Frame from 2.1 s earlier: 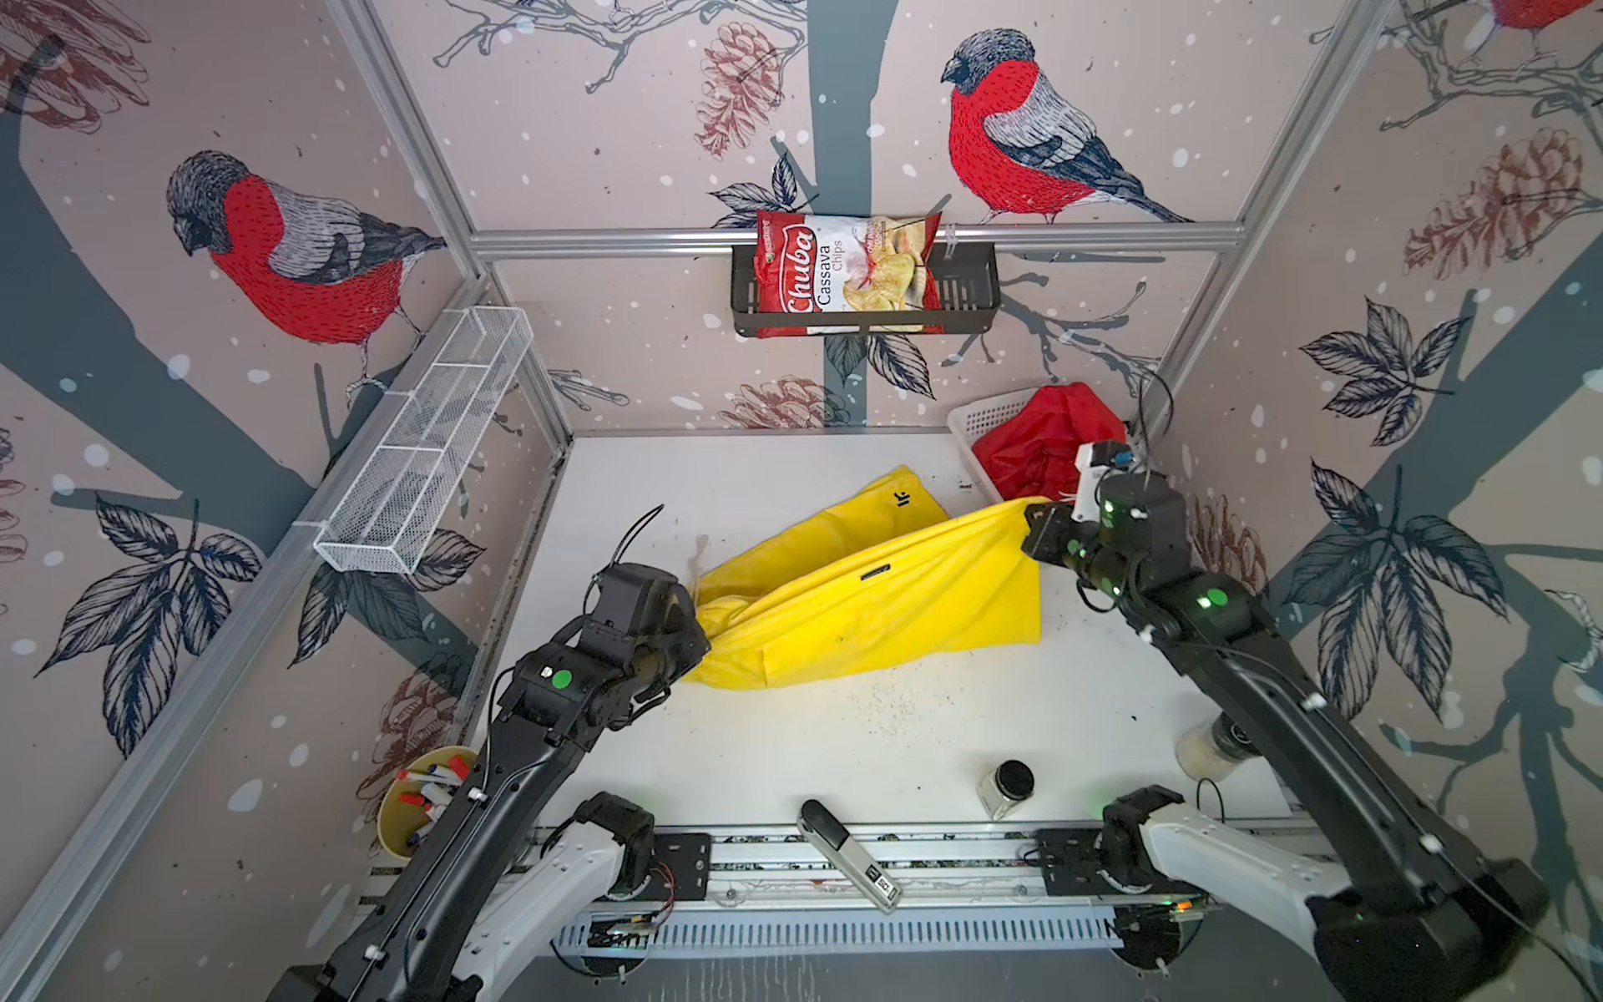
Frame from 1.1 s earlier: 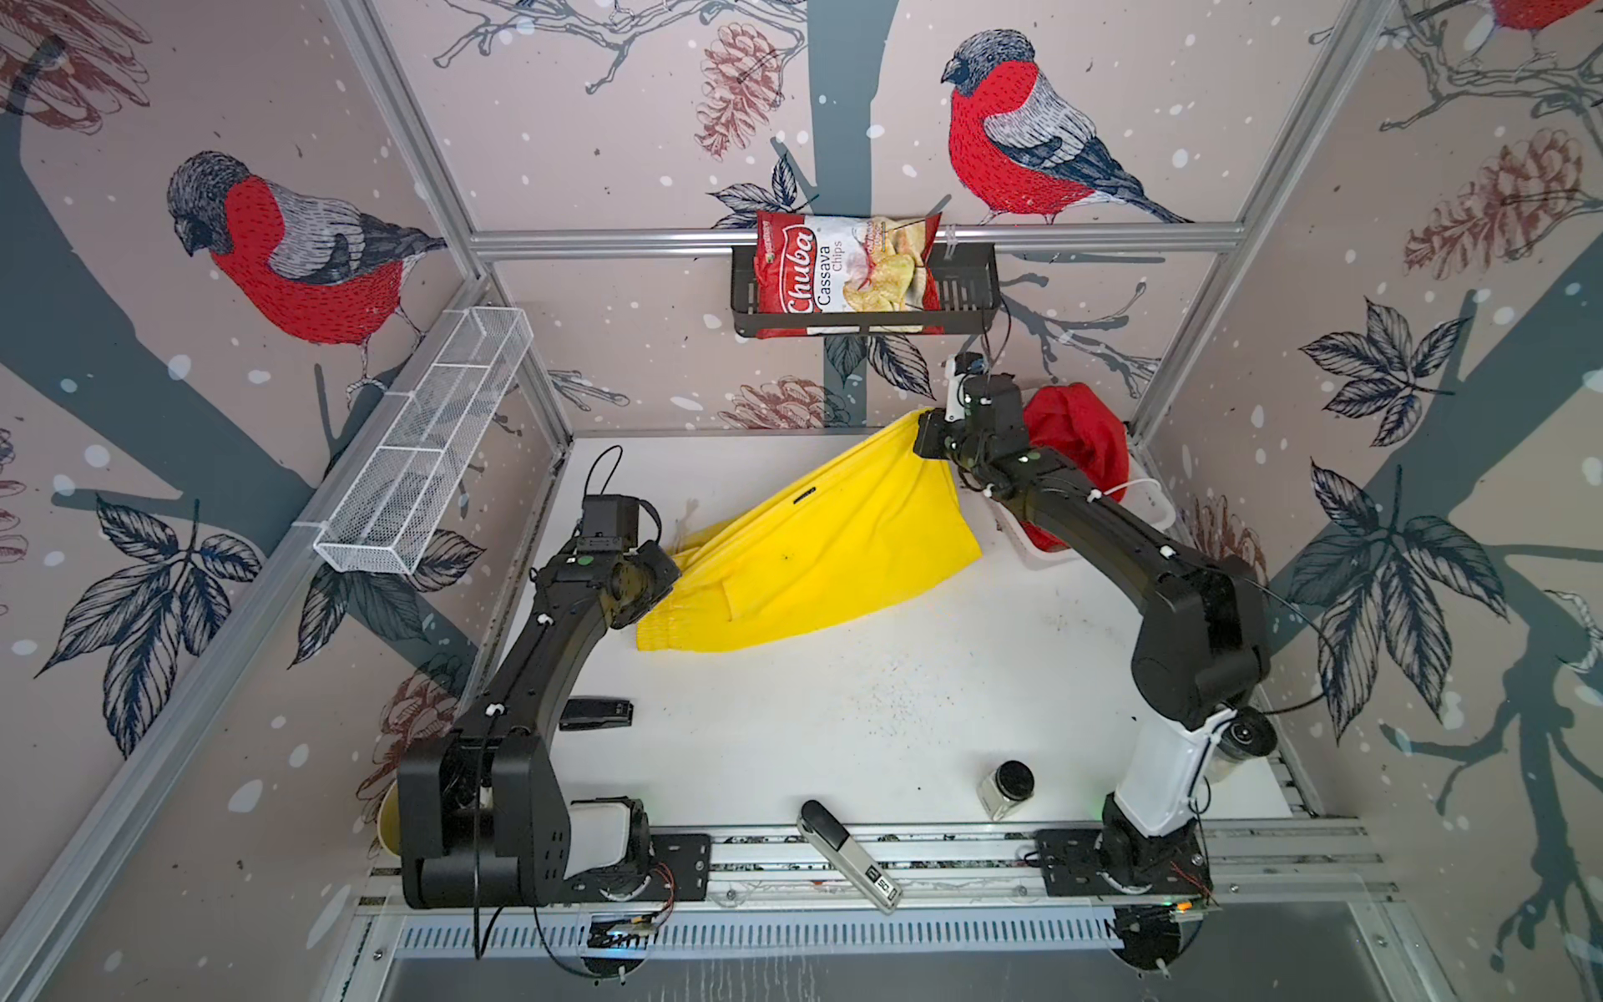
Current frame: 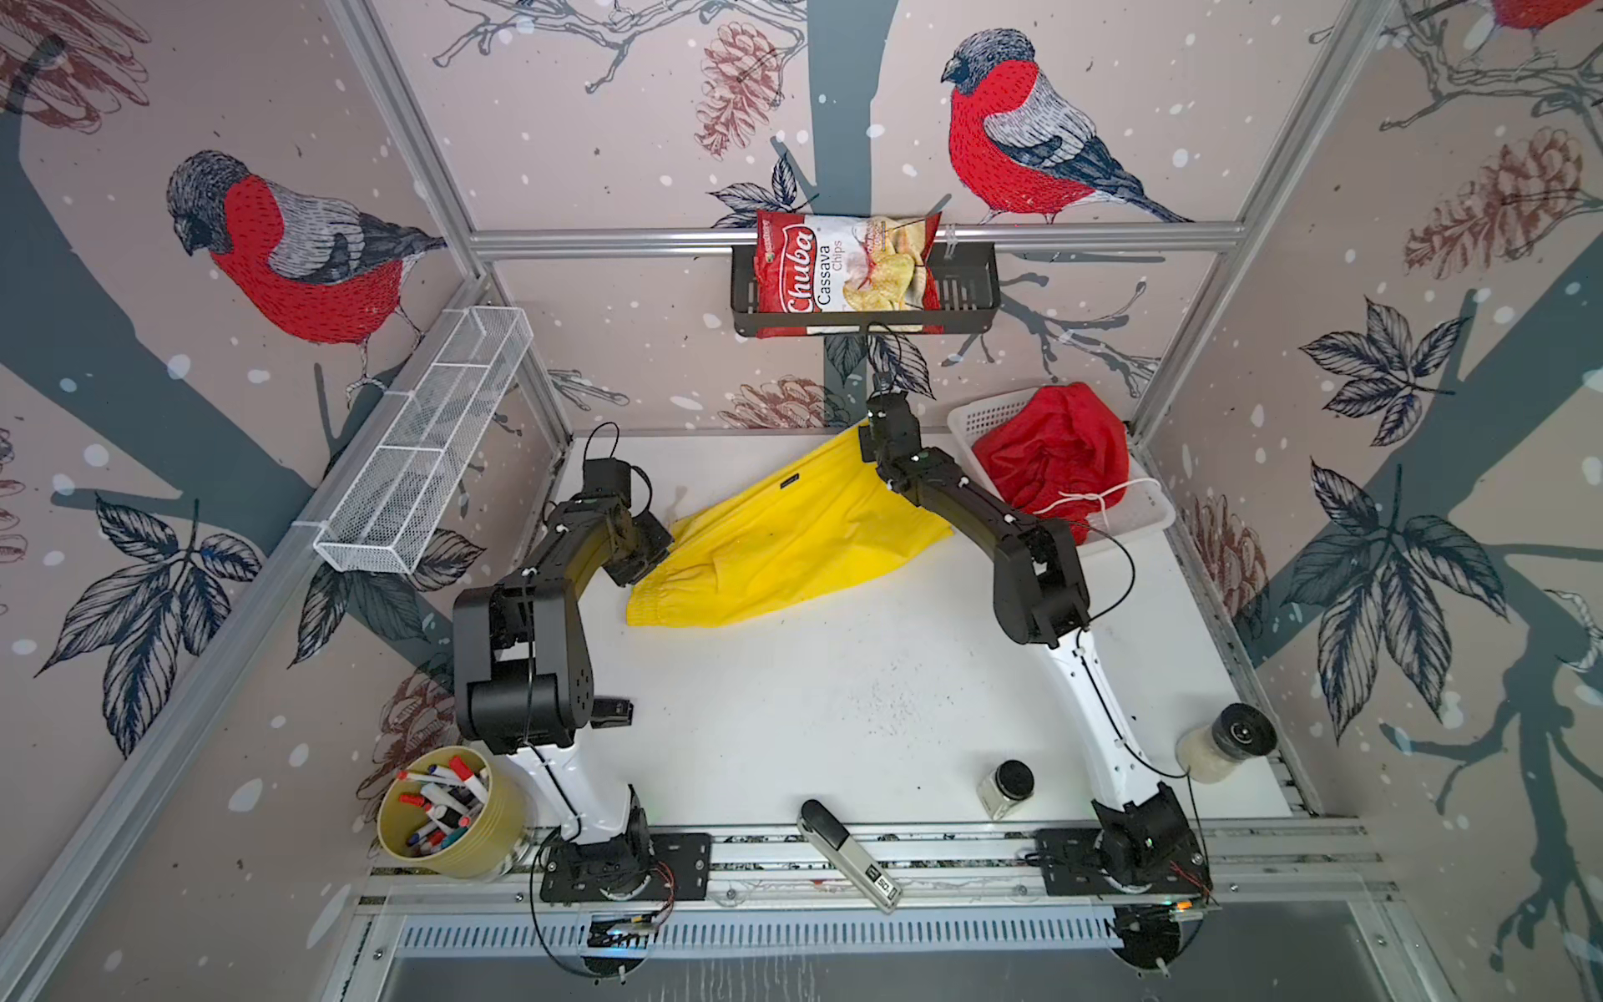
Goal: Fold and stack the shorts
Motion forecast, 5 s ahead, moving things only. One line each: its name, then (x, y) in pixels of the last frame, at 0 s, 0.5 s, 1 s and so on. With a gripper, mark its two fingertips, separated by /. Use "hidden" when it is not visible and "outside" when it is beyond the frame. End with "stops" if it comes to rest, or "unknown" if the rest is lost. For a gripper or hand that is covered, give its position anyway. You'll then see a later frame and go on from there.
yellow shorts: (799, 534) (797, 534) (792, 536) (809, 541) (844, 596) (834, 601) (831, 588) (831, 577) stops
robot's left gripper: (653, 563)/(661, 555) (633, 570)/(658, 547) (663, 587)/(690, 567) (705, 632)/(730, 616) (705, 641)/(734, 623) (753, 585)/(776, 572) (757, 558)/(775, 545) (762, 547)/(778, 533) (761, 551)/(777, 538) (721, 498)/(745, 481) (633, 624)/(661, 592)
robot's right gripper: (885, 421)/(888, 420) (889, 429)/(921, 425) (878, 494)/(914, 492) (907, 547)/(933, 550) (965, 587)/(986, 590) (845, 547)/(847, 548) (853, 526)/(854, 526) (813, 521)/(817, 521) (847, 509)/(850, 510) (793, 519)/(820, 513) (678, 632)/(718, 581)

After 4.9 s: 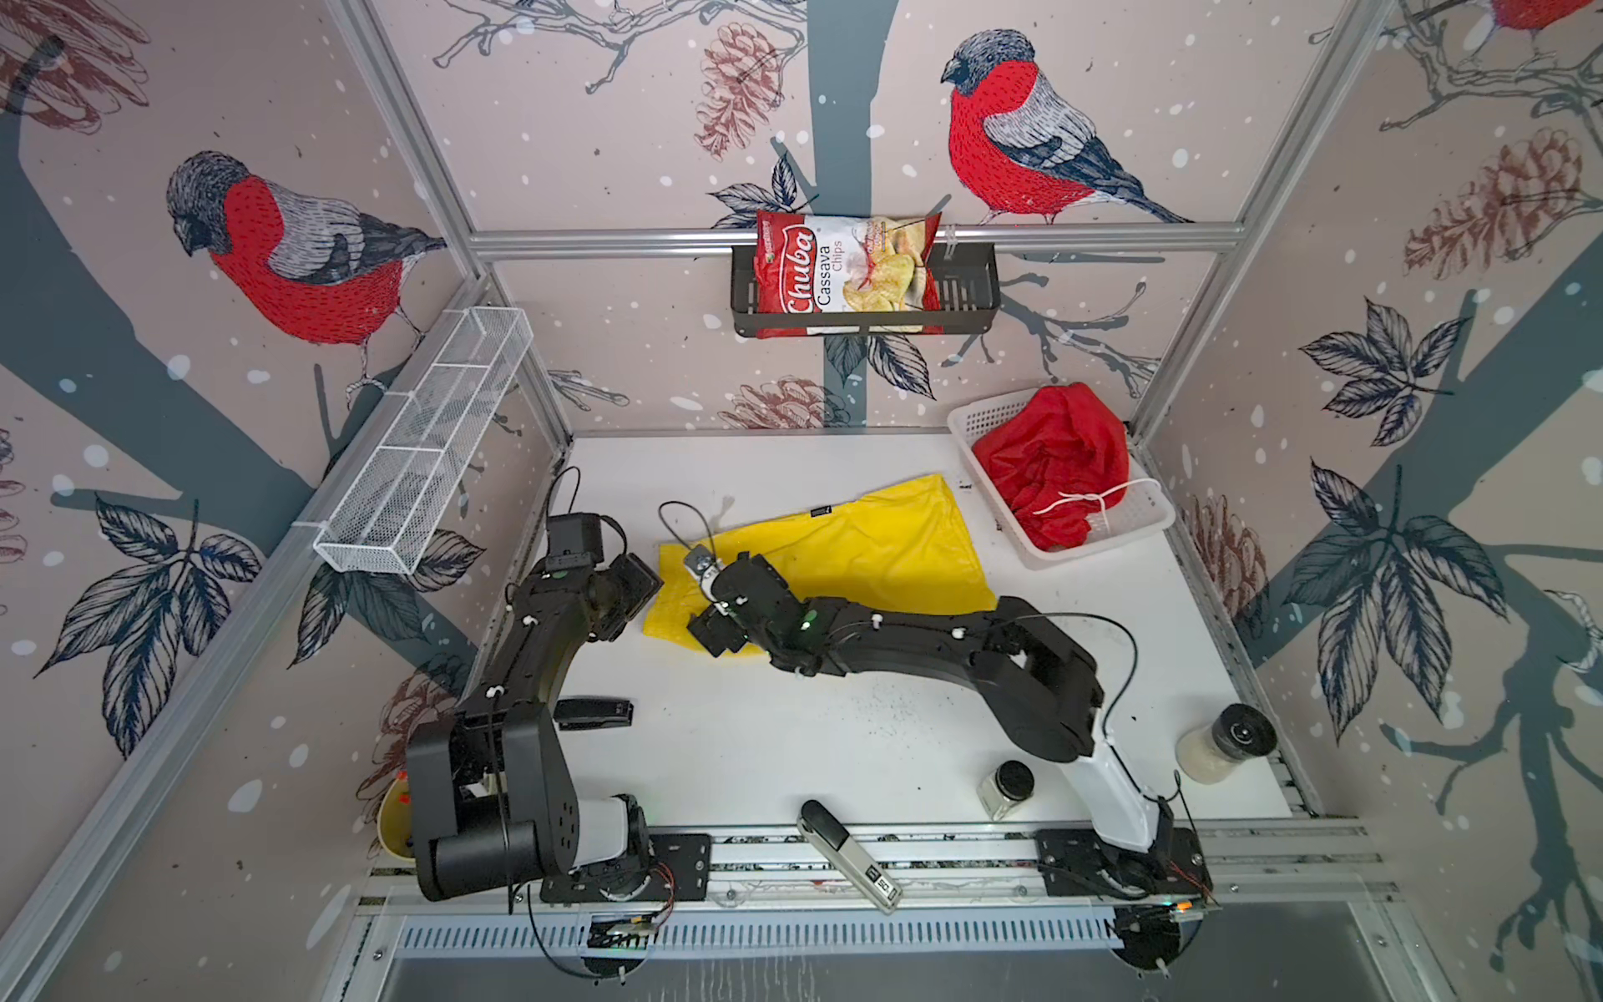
yellow shorts: (827, 566) (834, 563) (847, 562) (863, 564) (877, 566) (877, 566) (876, 563) (874, 559) (876, 557) (877, 556) (824, 565)
robot's left gripper: (630, 609)/(658, 577) (647, 649)/(673, 617) (702, 645)/(708, 638) (684, 608)/(700, 592) (716, 551)/(716, 550) (728, 560)/(728, 559) (689, 550)/(699, 532) (666, 593)/(684, 564) (691, 621)/(715, 585) (716, 598)/(717, 596) (656, 576)/(659, 573)
robot's right gripper: (693, 615)/(737, 569) (675, 646)/(710, 599) (720, 617)/(765, 574) (726, 653)/(766, 605) (739, 638)/(764, 610) (735, 633)/(756, 610) (696, 655)/(733, 601) (715, 631)/(724, 617) (727, 607)/(729, 605) (713, 623)/(720, 615) (769, 593)/(798, 577)

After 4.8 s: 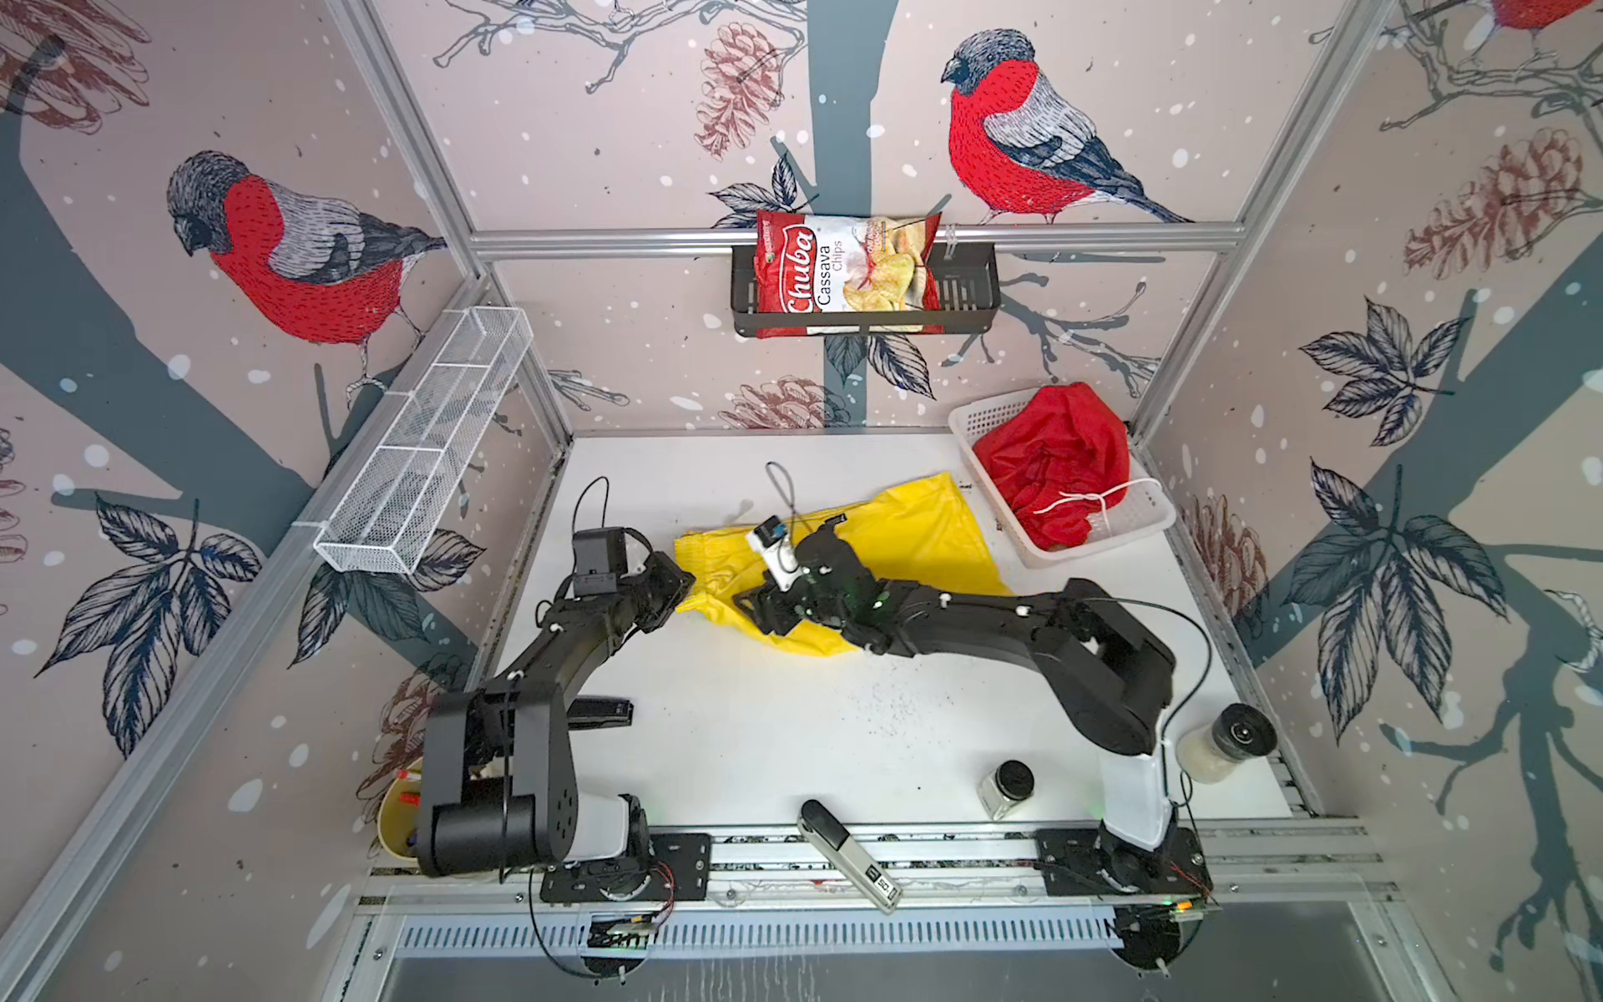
yellow shorts: (847, 564) (789, 566) (761, 571) (745, 572) (761, 575) (779, 589) stops
robot's left gripper: (691, 579)/(693, 576) (640, 569)/(643, 565) (618, 511)/(622, 508) (603, 506)/(608, 504) (682, 474)/(686, 472) (793, 517)/(797, 516) (818, 556)/(857, 554) (783, 510)/(805, 505) (750, 576)/(764, 570) (739, 567)/(754, 560) (701, 604)/(728, 590)
robot's right gripper: (732, 601)/(761, 578) (760, 621)/(771, 615) (769, 595)/(780, 591) (846, 643)/(856, 641) (843, 643)/(853, 642) (844, 644)/(853, 643) (873, 649)/(883, 648) (855, 554)/(868, 553) (827, 565)/(837, 567) (823, 489)/(841, 490) (808, 522)/(831, 522)

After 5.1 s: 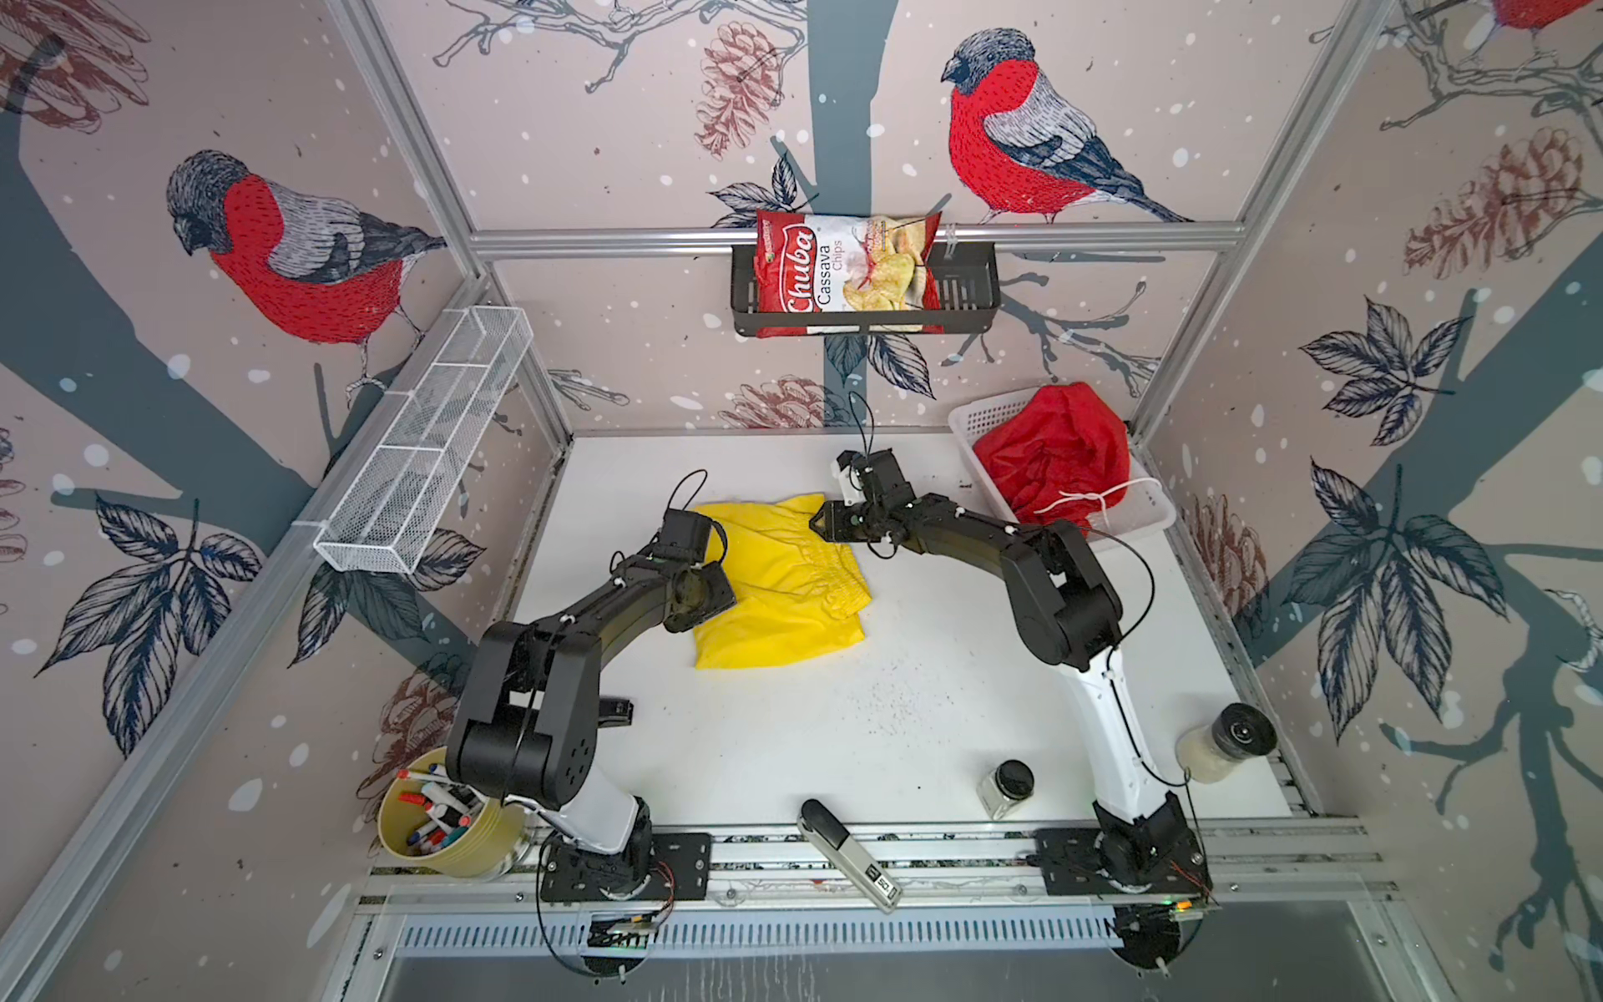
yellow shorts: (779, 584) (779, 585) (779, 586) (753, 580) (736, 576) (736, 576) (711, 561) (656, 539) (641, 536) (641, 536) (627, 504)
robot's left gripper: (702, 609)/(728, 595) (698, 616)/(730, 598) (702, 610)/(732, 591) (694, 583)/(696, 582) (643, 581)/(659, 565) (681, 571)/(710, 552) (651, 547)/(678, 525) (571, 531)/(592, 505) (578, 519)/(603, 492) (631, 563)/(660, 537) (638, 534)/(663, 510)
robot's right gripper: (808, 525)/(826, 525) (841, 506)/(843, 506) (848, 526)/(858, 527) (878, 533)/(891, 535) (859, 548)/(875, 548) (867, 569)/(885, 569) (874, 569)/(892, 570) (872, 553)/(890, 554) (878, 560)/(896, 561) (880, 581)/(900, 581) (870, 568)/(889, 568)

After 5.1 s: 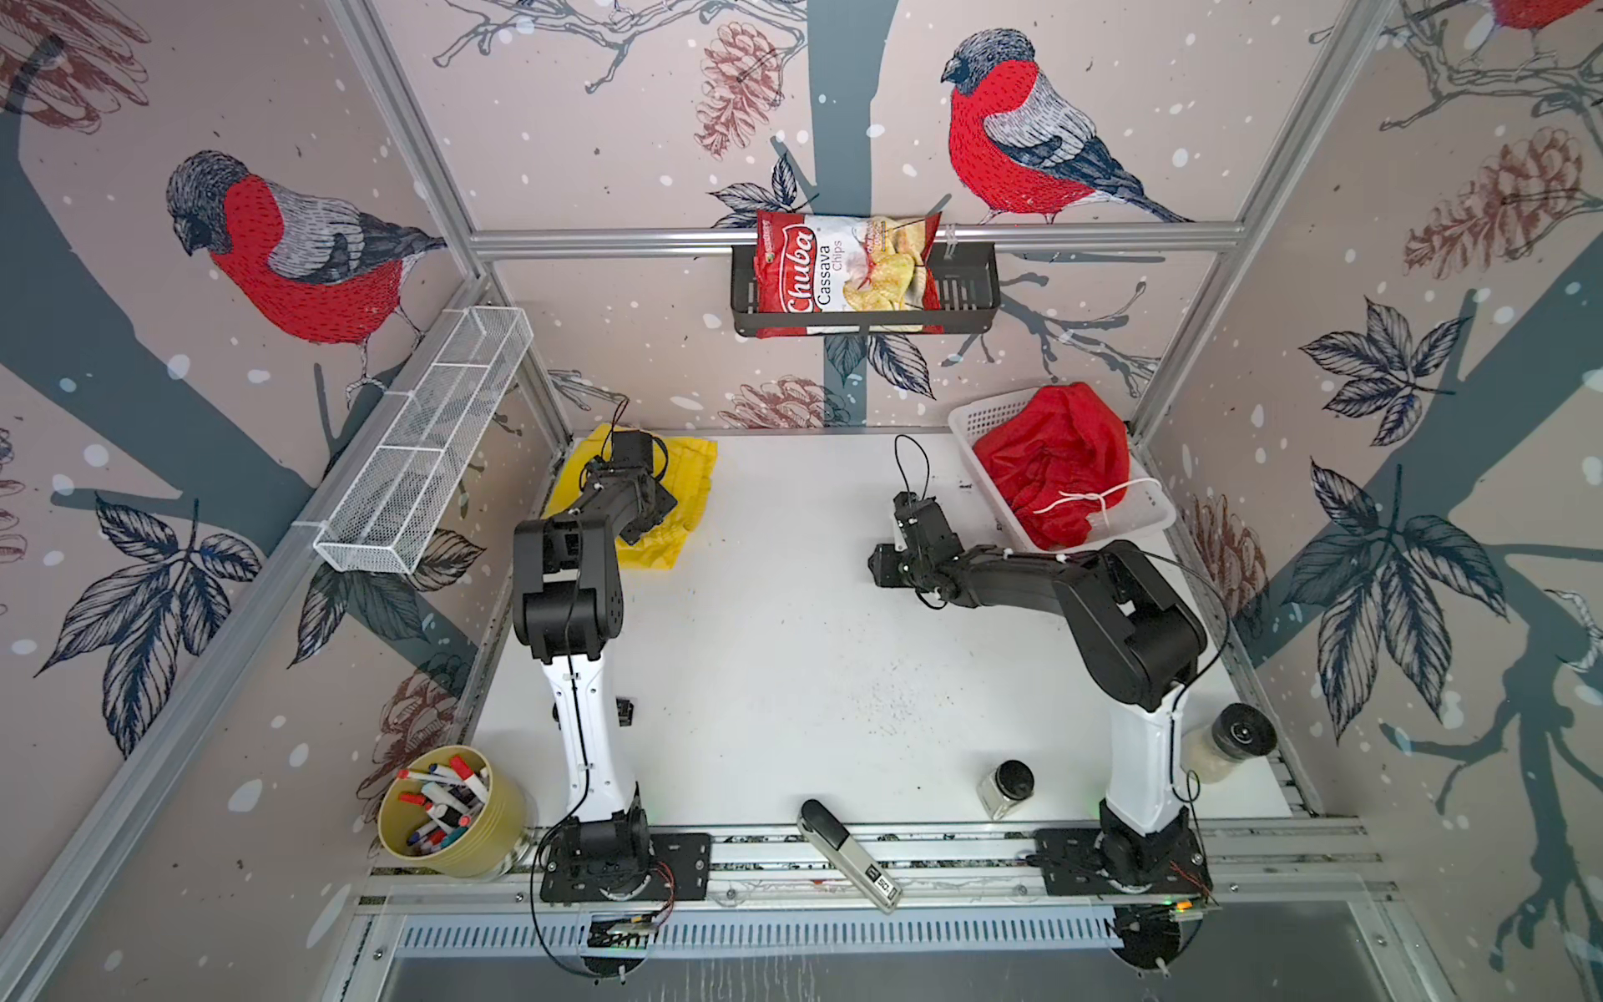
red shorts: (1052, 461) (1052, 461) (1052, 461) (1052, 461) (1052, 461) (1054, 463) (1069, 444) (1043, 412) (907, 521) (866, 556) (864, 556)
robot's left gripper: (635, 528)/(659, 504) (642, 498)/(668, 473) (596, 549)/(637, 510) (641, 542)/(685, 510) (644, 557)/(677, 523) (627, 563)/(656, 525) (622, 561)/(649, 523) (628, 572)/(652, 533) (632, 568)/(657, 531) (703, 586)/(735, 561) (740, 594)/(773, 573)
robot's right gripper: (870, 564)/(889, 565) (888, 552)/(913, 553) (973, 531)/(1015, 539) (1037, 497)/(1095, 528) (1053, 484)/(1101, 519) (1042, 509)/(1059, 521) (1098, 407)/(1103, 410) (1110, 288)/(1117, 291) (832, 432)/(889, 422) (926, 524)/(979, 524) (1002, 561)/(1049, 574)

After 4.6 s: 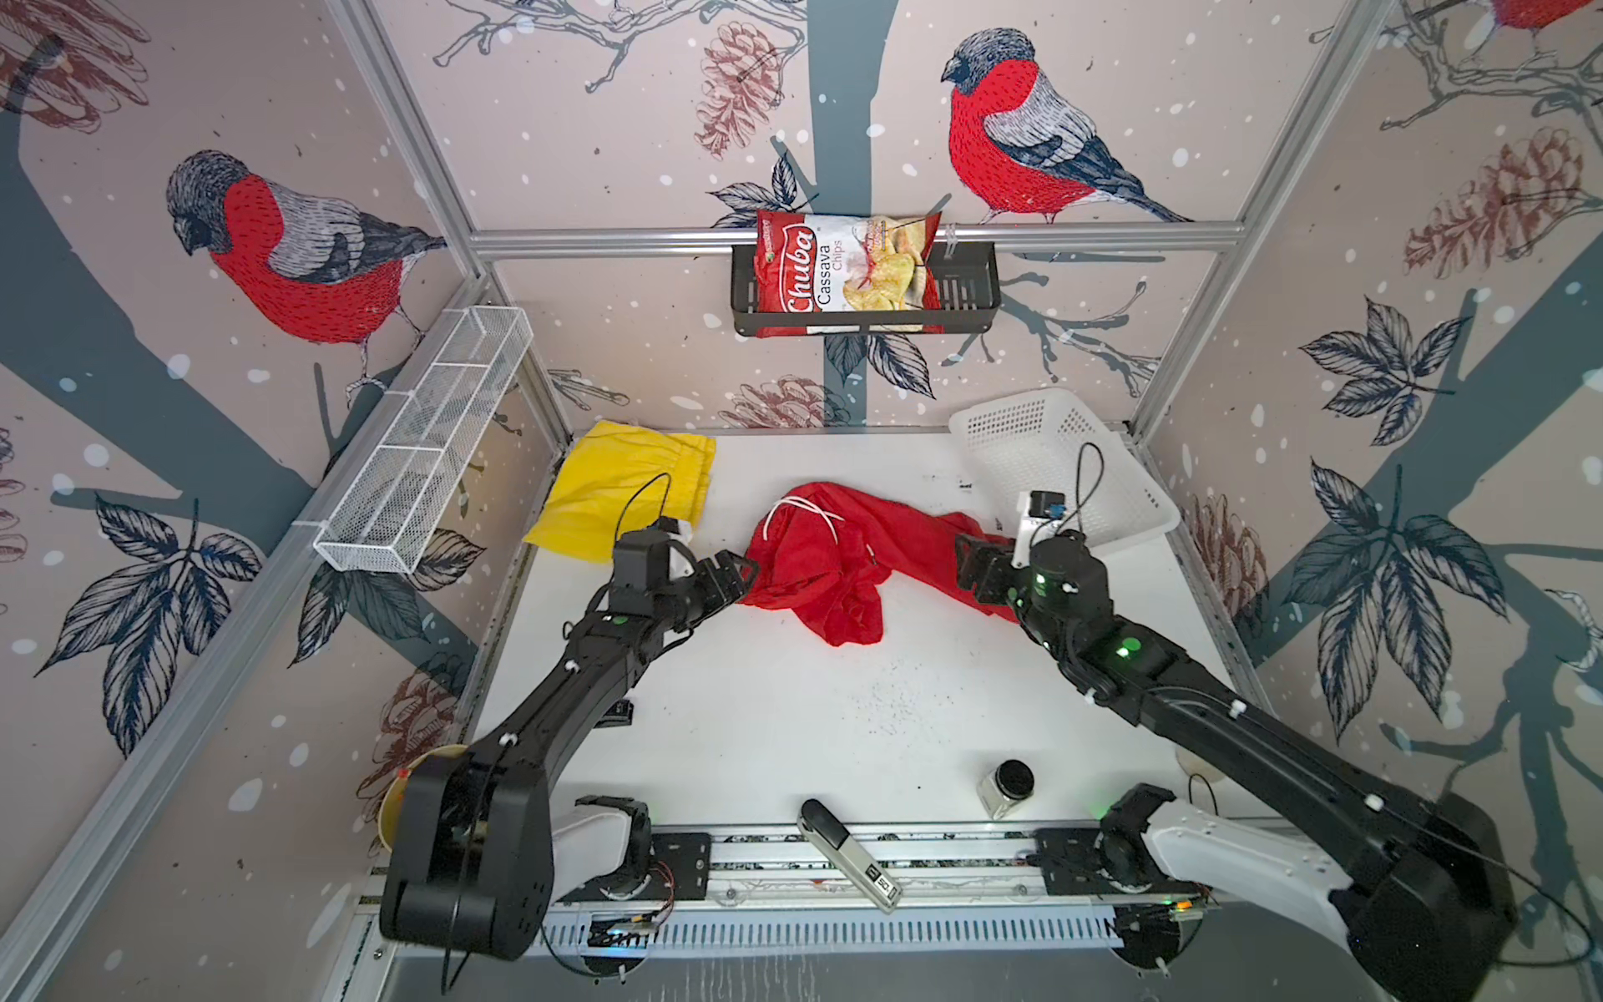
red shorts: (864, 556) (864, 556) (851, 537) (805, 507) (763, 483) (779, 475) (779, 478) (798, 488) (802, 482) (840, 460) (868, 480)
robot's left gripper: (723, 588)/(757, 565) (747, 599)/(778, 580) (776, 517)/(779, 516) (717, 344)/(719, 343) (724, 335)/(726, 334) (716, 302)/(718, 302) (741, 306)/(743, 306) (733, 316)/(735, 315) (713, 342)/(715, 341) (722, 260)/(723, 259) (713, 429)/(714, 427)
robot's right gripper: (956, 538)/(1005, 542) (1001, 563)/(1047, 576) (976, 572)/(1013, 582) (926, 575)/(962, 576) (853, 558)/(903, 534) (879, 548)/(929, 511) (914, 583)/(952, 540) (872, 580)/(890, 551) (918, 574)/(919, 572) (1037, 320)/(1039, 321) (1038, 482)/(1040, 483)

